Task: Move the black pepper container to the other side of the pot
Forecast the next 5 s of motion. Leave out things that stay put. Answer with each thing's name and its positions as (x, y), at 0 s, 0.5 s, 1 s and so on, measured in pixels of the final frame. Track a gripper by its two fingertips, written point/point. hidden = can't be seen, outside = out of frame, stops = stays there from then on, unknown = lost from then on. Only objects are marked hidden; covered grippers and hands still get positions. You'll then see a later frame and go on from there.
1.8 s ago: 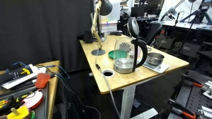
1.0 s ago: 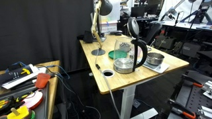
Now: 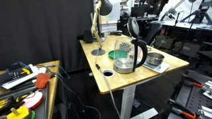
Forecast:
black two-finger gripper: (149, 17)/(159, 18) (147, 22)/(157, 23) (145, 25)/(155, 26) (144, 28)/(154, 29) (140, 33)/(150, 34) (137, 38)/(146, 39) (134, 43)/(143, 45) (132, 46)/(142, 47) (130, 48)/(140, 49) (128, 49)/(138, 51) (127, 52)/(137, 53)

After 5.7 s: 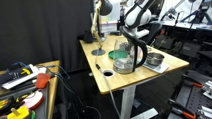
small glass pepper shaker: (132, 54) (132, 54) (131, 54) (131, 53) (129, 46) (131, 33) (138, 32) (144, 30) (150, 30) (151, 40) (152, 49)
black two-finger gripper: (126, 55)/(136, 57) (127, 54)/(135, 56) (128, 54)/(135, 55) (128, 52)/(134, 54) (126, 45)/(132, 46) (128, 32)/(134, 33) (135, 30)/(141, 32) (141, 29)/(148, 30) (147, 29)/(154, 30) (148, 38)/(154, 39) (148, 48)/(155, 49)

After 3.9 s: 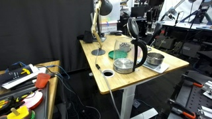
small glass pepper shaker: (150, 29) (151, 38) (152, 48) (152, 56) (153, 56) (155, 59) (155, 63) (152, 66) (151, 67) stops
black two-finger gripper: (147, 27)/(154, 28) (148, 37)/(154, 38) (148, 46)/(155, 47) (149, 55)/(156, 56) (149, 55)/(156, 56) (151, 58)/(158, 59) (152, 62)/(159, 62) (149, 65)/(155, 66) (147, 64)/(154, 65) (144, 55)/(153, 57) (142, 49)/(152, 51)

